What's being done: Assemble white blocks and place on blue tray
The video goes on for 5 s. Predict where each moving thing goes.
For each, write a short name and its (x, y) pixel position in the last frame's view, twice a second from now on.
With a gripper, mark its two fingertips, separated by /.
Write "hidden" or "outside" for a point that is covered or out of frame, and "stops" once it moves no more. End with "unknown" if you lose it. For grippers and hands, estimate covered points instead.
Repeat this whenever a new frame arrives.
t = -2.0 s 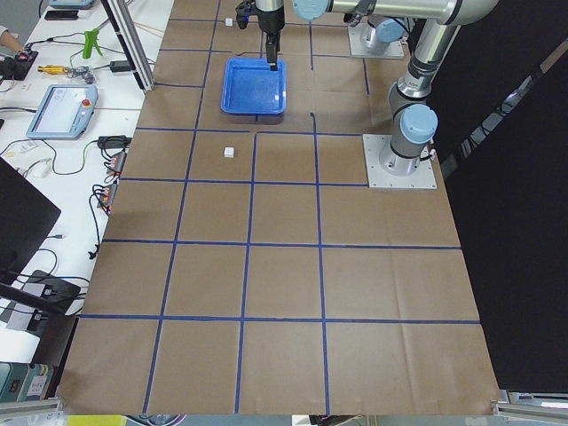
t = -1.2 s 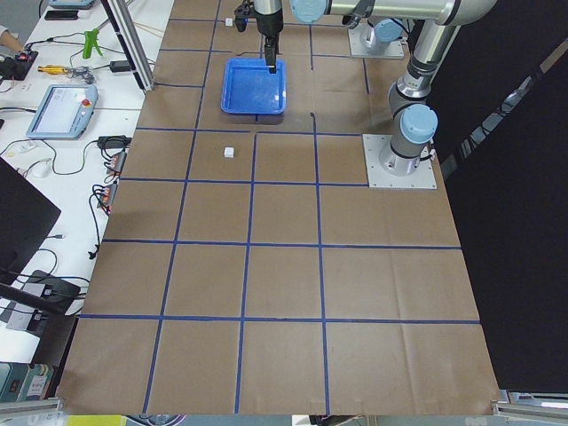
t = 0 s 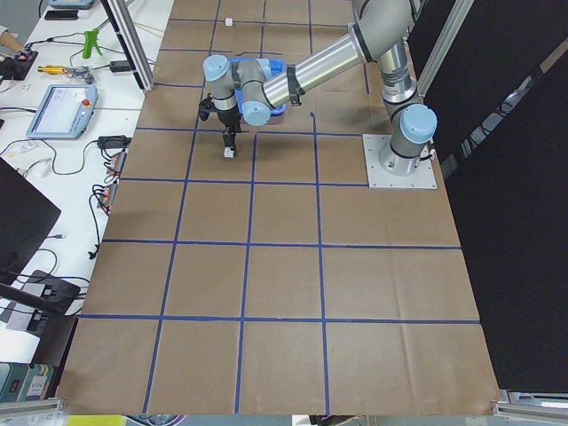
small white block: (229, 153) (229, 152) (228, 151) (234, 136) (244, 112) (253, 88) (257, 90) stops
small white block: (229, 22) (229, 22) (229, 22) (229, 22) (229, 22) (229, 22) (229, 22) (229, 22) (229, 19) (228, 14) (227, 9)
robot's left gripper: (235, 148)/(239, 132) (232, 157)/(237, 143) (230, 157)/(233, 149) (228, 145)/(231, 139) (236, 110)/(243, 107) (250, 92)/(258, 91) (254, 94)/(262, 94) (254, 97)/(262, 97) (256, 95)/(264, 95) (253, 89)/(269, 89) (257, 72)/(278, 71)
robot's right gripper: outside outside outside outside (239, 3)/(221, 2) (241, 13)/(224, 13) (240, 17)/(223, 15) (239, 18)/(224, 17) (237, 19)/(226, 18) (234, 16)/(227, 16) (231, 5)/(225, 4)

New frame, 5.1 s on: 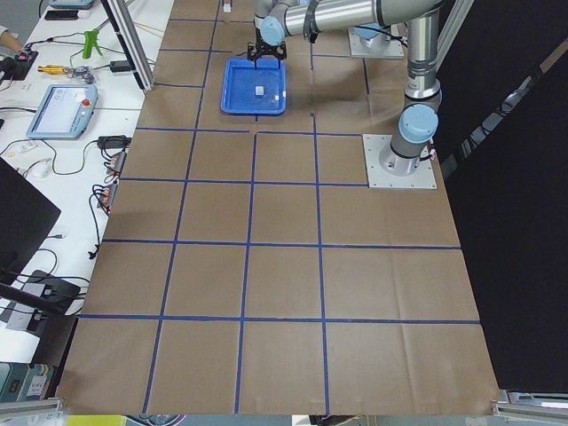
small white block: (227, 8) (233, 20) (238, 33) (244, 48) (250, 65) (255, 83) (257, 85) stops
robot's left gripper: (258, 69)/(279, 68) (274, 51)/(297, 47) (279, 47)/(301, 39) (273, 49)/(288, 37) (275, 50)/(275, 34) (279, 49)/(274, 32) (277, 48)/(276, 30) (276, 55)/(276, 36) stops
robot's right gripper: (231, 4)/(224, 3) (237, 4)/(230, 3) (244, 28)/(237, 27) (248, 57)/(240, 56) (256, 77)/(249, 76) (260, 84)/(253, 83) stops

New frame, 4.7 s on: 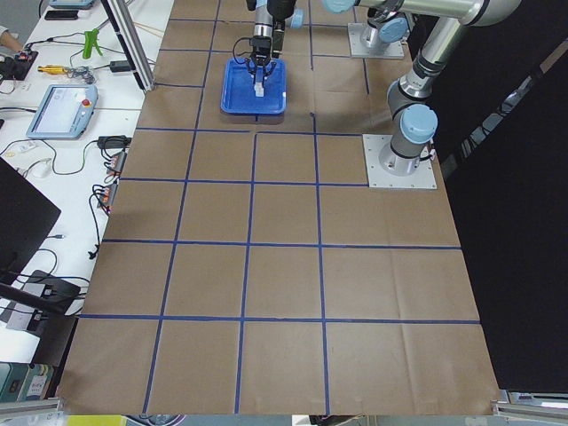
robot's right gripper: (261, 86)/(254, 84) (262, 86)/(255, 85) (263, 86)/(255, 85) (265, 86)/(254, 85) (268, 84)/(249, 81) (263, 79)/(244, 75) (262, 62)/(243, 58) (260, 31)/(243, 26) (261, 0)/outside outside outside

